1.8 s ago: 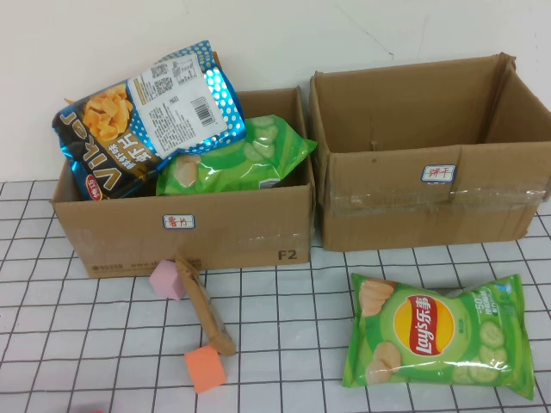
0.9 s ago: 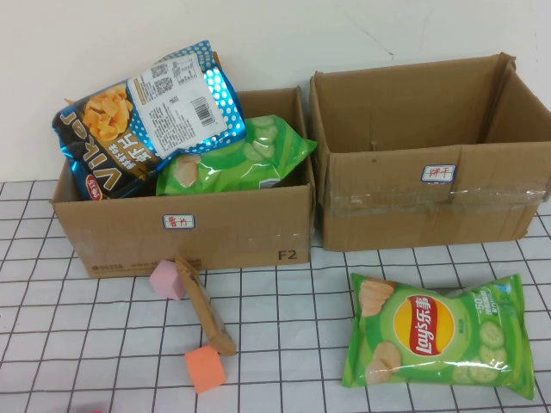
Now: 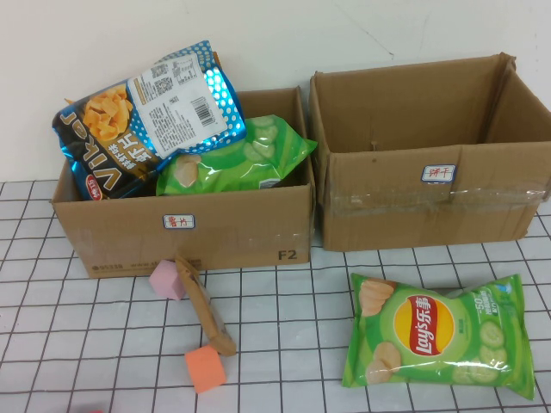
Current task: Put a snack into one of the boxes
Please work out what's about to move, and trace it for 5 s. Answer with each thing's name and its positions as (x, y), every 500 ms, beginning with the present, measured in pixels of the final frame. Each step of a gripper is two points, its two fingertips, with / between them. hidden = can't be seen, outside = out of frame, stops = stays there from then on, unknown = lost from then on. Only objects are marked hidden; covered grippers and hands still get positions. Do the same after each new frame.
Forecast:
brown snack packet: (205, 305) (205, 305) (205, 305) (205, 305) (205, 305) (205, 305) (205, 305) (202, 309) (197, 300) (266, 188) (360, 55)
orange foam cube: (205, 368) (205, 368) (205, 368) (205, 368) (205, 368) (205, 368) (205, 368) (196, 372) (188, 380) stops
robot's left gripper: outside outside outside outside (44, 328)/(44, 328) (174, 281)/(179, 280) (209, 291)/(253, 281) (214, 317)/(242, 311) (222, 301)/(232, 300) (298, 218)/(308, 216) (419, 10)/(431, 9)

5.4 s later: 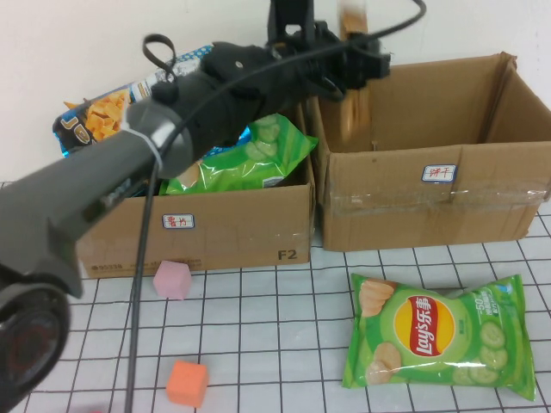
green Lay's chip bag: (439, 335) (439, 335) (439, 335) (437, 335) (433, 335) (428, 334) (399, 333) (366, 264) (341, 149) (272, 64) (245, 95)
blue Vikar snack bag: (152, 126) (152, 126) (152, 126) (152, 126) (152, 126) (152, 126) (152, 126) (152, 126) (152, 126) (149, 128) (141, 129)
robot's left gripper: (389, 51)/(426, 52) (398, 52)/(419, 58) (249, 112)/(250, 112) (199, 134)/(200, 135) (146, 287)/(146, 287) (127, 314)/(127, 314) (99, 272)/(99, 272) (57, 273)/(57, 273) outside (4, 375)/(4, 375) (12, 368)/(12, 368)
robot's right gripper: outside outside outside (523, 289)/outside (491, 290)/(529, 294) (466, 301)/(491, 306) (445, 297)/(445, 297) (414, 253)/(414, 253) (411, 84)/(411, 84) outside (289, 35)/(293, 37)

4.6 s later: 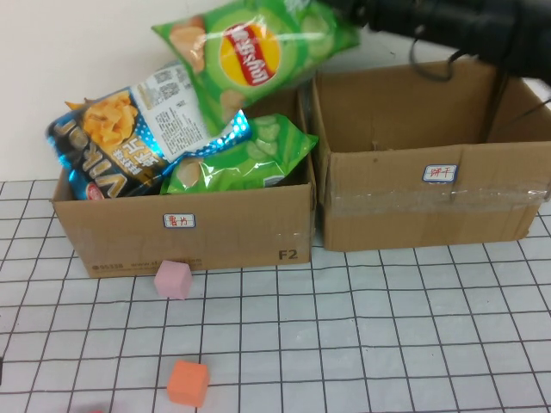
green Lay's chip bag: (256, 48) (243, 107) (243, 115) stops
robot's left gripper: (6, 371)/(6, 371) (13, 366)/(13, 366) (13, 366)/(13, 366) (13, 367)/(13, 367) (20, 364)/(20, 364) (24, 352)/(24, 352) outside outside outside outside outside
robot's right gripper: outside (286, 35)/(293, 38) (281, 35)/(297, 41) (285, 37)/(302, 41) outside outside outside outside outside outside outside

